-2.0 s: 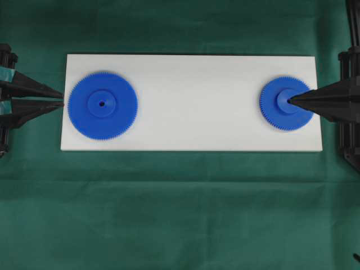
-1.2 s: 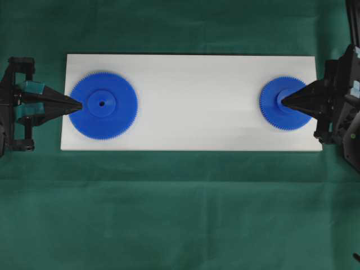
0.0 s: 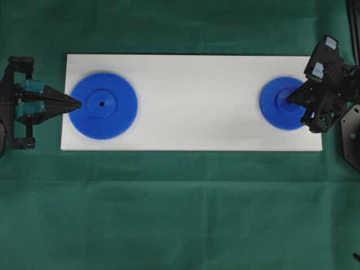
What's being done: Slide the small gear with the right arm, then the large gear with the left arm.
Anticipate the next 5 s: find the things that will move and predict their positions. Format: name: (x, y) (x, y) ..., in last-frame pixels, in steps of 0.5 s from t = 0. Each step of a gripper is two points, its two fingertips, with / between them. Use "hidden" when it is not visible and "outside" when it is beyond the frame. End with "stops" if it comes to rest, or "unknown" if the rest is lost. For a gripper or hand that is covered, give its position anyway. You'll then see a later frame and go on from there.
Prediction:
large blue gear: (102, 106) (102, 106) (102, 106) (102, 106) (102, 106) (96, 107) (88, 108) stops
small blue gear: (287, 103) (284, 101) (280, 100) (249, 103) (196, 102) (157, 103) (149, 107) (154, 107) (188, 109) (250, 109) (282, 106)
robot's right gripper: (289, 104)/(297, 91) (287, 104)/(295, 91) (284, 107)/(292, 94) (251, 110)/(259, 96) (193, 108)/(199, 92) (154, 114)/(158, 98) (152, 116)/(156, 99) (152, 116)/(156, 99) (196, 116)/(202, 101) (259, 118)/(269, 108) (298, 109)/(312, 100)

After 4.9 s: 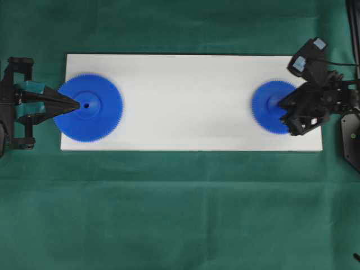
large blue gear: (88, 108) (88, 108) (88, 108) (88, 108) (88, 108) (88, 108) (88, 108) (89, 108) (92, 106) (115, 101) (156, 96)
small blue gear: (278, 107) (295, 101) (294, 101) (294, 101) (295, 101) stops
robot's left gripper: (77, 102)/(77, 102) (77, 101)/(77, 102) (77, 101)/(77, 101) (77, 101)/(77, 102) (78, 102)/(78, 102) (77, 99)/(77, 99) (83, 100)/(84, 100) (88, 100)/(88, 100) (93, 100)/(93, 100) (99, 102)/(99, 102) (168, 99)/(168, 99)
robot's right gripper: (289, 113)/(302, 103) (300, 108)/(314, 99) (297, 108)/(310, 99) (298, 94)/(312, 83) (294, 62)/(308, 49) (291, 55)/(306, 40) (289, 56)/(304, 41) (288, 56)/(302, 42) (288, 57)/(302, 42) (287, 57)/(301, 42) (286, 59)/(300, 44)

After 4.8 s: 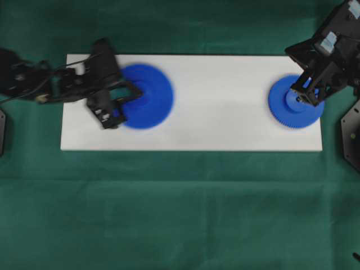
large blue gear: (140, 96) (184, 97) (227, 97) (244, 98) (242, 98) (203, 103) (152, 110) (114, 111) (101, 110) (94, 110) (89, 110)
small blue gear: (296, 101) (300, 101) (304, 102) stops
robot's left gripper: (138, 97)/(138, 97) (204, 100)/(204, 100) (247, 99)/(247, 99) (247, 99)/(247, 99) (241, 101)/(241, 101) (200, 107)/(200, 107) (136, 113)/(136, 113) (105, 110)/(105, 110) (94, 107)/(94, 107) (90, 105)/(90, 105) (98, 98)/(98, 98)
robot's right gripper: (286, 58)/(300, 44) (285, 59)/(299, 45) (284, 60)/(298, 45) (283, 61)/(296, 46) (281, 62)/(295, 47) (281, 62)/(294, 47) (280, 62)/(294, 47) (279, 64)/(292, 49) (278, 65)/(292, 50) (278, 65)/(291, 50) (276, 66)/(289, 51)

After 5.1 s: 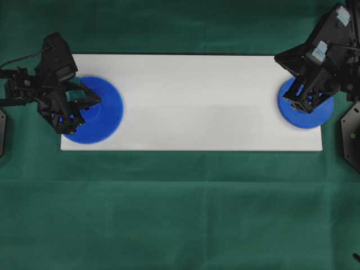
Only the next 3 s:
robot's left gripper: (102, 96)/(102, 96) (110, 89)/(110, 89) (109, 88)/(109, 88) (107, 85)/(107, 85) (100, 83)/(100, 83) stops
robot's right gripper: (276, 66)/(289, 51) (276, 66)/(288, 51) (270, 70)/(282, 54) (256, 94)/(264, 76) (253, 98)/(259, 79) stops

